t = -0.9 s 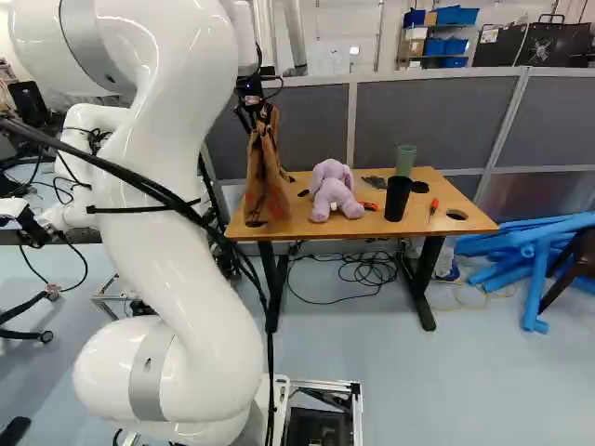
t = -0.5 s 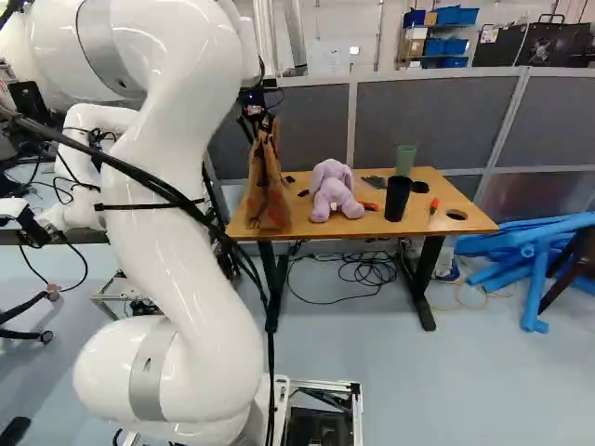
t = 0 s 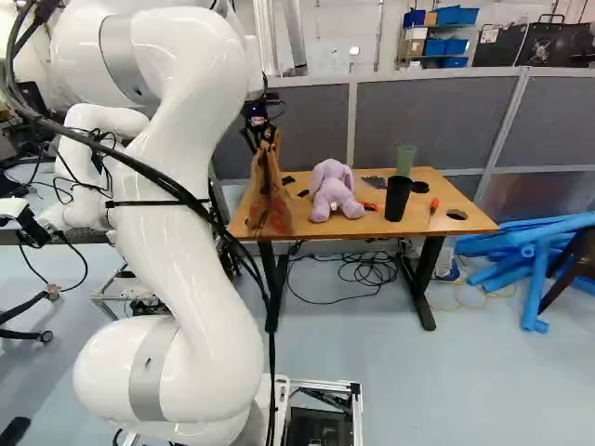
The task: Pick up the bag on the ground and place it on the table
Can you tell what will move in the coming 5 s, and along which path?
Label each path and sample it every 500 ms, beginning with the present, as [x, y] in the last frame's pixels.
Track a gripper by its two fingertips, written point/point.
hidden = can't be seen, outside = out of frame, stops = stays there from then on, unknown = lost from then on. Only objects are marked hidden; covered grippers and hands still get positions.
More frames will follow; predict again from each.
brown paper bag: [269, 189] [269, 190] [270, 190] [270, 190] [270, 190] [270, 190] [270, 190] [271, 188] [275, 180] [278, 175] [280, 171]
robot's right gripper: [264, 174]/[265, 173] [264, 176]/[266, 176] [251, 173]/[277, 169] [244, 161]/[280, 156] [241, 151]/[279, 145] [239, 140]/[278, 134] [238, 134]/[277, 128] stops

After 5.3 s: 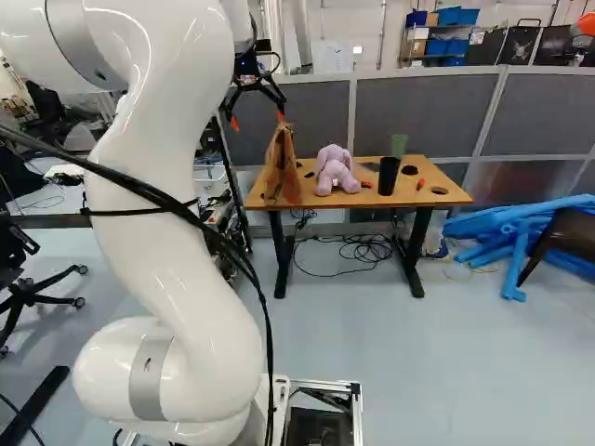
robot's right gripper: [238, 134]/[277, 128] [238, 135]/[277, 129] [240, 138]/[279, 132] [244, 144]/[281, 138] [248, 153]/[285, 147] [252, 164]/[288, 159] [255, 177]/[291, 173] [256, 189]/[293, 187] [255, 200]/[294, 199] [254, 208]/[294, 207] [253, 213]/[294, 213]

